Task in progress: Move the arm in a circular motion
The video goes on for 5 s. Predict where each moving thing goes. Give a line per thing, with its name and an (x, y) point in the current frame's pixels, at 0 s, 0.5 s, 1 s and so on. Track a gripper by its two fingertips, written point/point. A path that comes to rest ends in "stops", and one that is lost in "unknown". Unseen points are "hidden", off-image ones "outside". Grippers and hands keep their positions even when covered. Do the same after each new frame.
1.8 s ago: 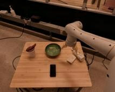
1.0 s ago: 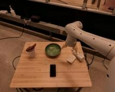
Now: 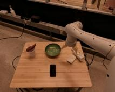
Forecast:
robot's right gripper: (76, 53)/(63, 50) (76, 53)/(63, 50) (83, 52)/(71, 47) (81, 47)/(70, 43) (71, 46)/(60, 44) (64, 50)/(52, 49) (67, 58)/(54, 57) (79, 60)/(66, 57) (89, 58)/(77, 52) (86, 50)/(75, 44) (73, 46)/(62, 43)

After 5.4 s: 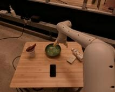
robot's right gripper: (67, 49)/(55, 48) (65, 55)/(53, 55) (72, 60)/(59, 59) (86, 59)/(73, 55) (90, 53)/(78, 47) (77, 45)/(66, 42) (65, 47)/(54, 46) (67, 57)/(54, 57) (75, 61)/(62, 59) (89, 60)/(77, 54) (86, 54)/(75, 49)

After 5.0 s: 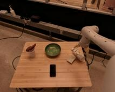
robot's right gripper: (86, 54)/(75, 49) (73, 47)/(63, 44) (64, 50)/(52, 49) (66, 63)/(53, 63) (77, 64)/(64, 61) (88, 63)/(75, 57) (88, 49)/(77, 44) (75, 44)/(64, 42) (65, 53)/(53, 54) (76, 62)/(63, 62) (88, 63)/(74, 60)

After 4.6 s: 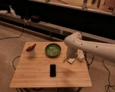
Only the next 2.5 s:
robot's right gripper: (79, 63)/(65, 63) (89, 62)/(76, 58) (88, 52)/(77, 47) (70, 46)/(59, 45) (60, 51)/(48, 54) (74, 64)/(60, 65)

